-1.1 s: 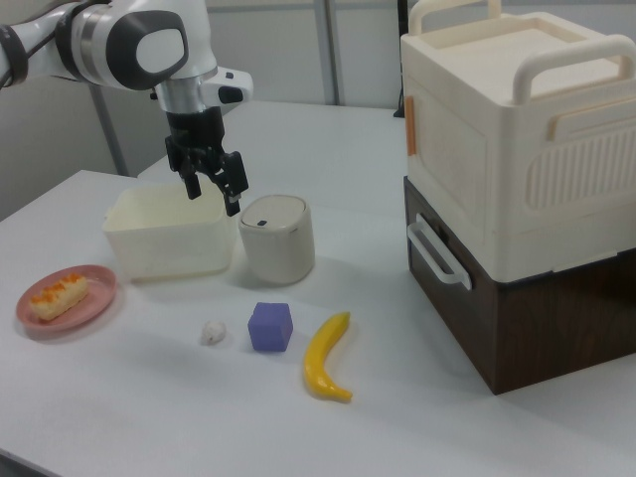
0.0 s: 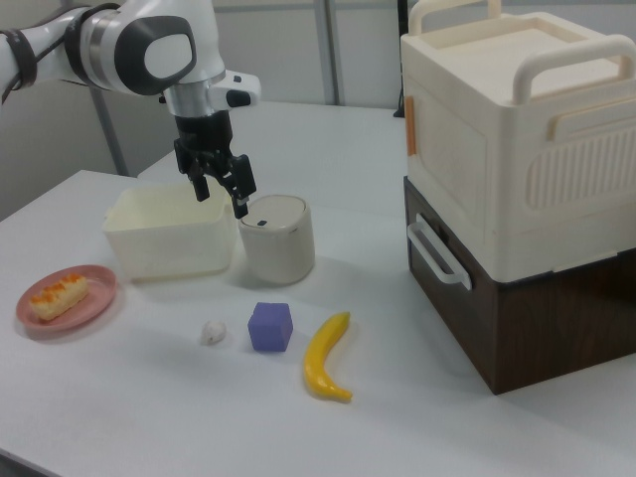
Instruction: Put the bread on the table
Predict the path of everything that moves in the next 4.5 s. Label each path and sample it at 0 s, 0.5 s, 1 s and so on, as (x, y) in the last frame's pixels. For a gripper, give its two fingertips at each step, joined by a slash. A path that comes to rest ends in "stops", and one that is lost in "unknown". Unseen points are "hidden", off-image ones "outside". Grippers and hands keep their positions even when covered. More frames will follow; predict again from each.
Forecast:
orange-topped bread roll: (59, 297) (59, 297) (59, 297) (59, 297) (59, 298) (67, 298) (121, 296) (171, 295) (189, 308) (203, 318)
small white crumpled ball: (213, 332) (213, 332) (213, 332) (213, 332) (213, 332) (213, 332) (213, 332) (214, 332) (225, 332) (235, 333)
gripper: (242, 216)/(207, 201) (231, 217)/(196, 203) (151, 215)/(116, 206) (84, 240)/(53, 232) (73, 284)/(46, 277) (71, 298)/(55, 294) (83, 277)/(79, 277) (176, 278)/(155, 275) (216, 271)/(179, 265) (249, 233)/(208, 225)

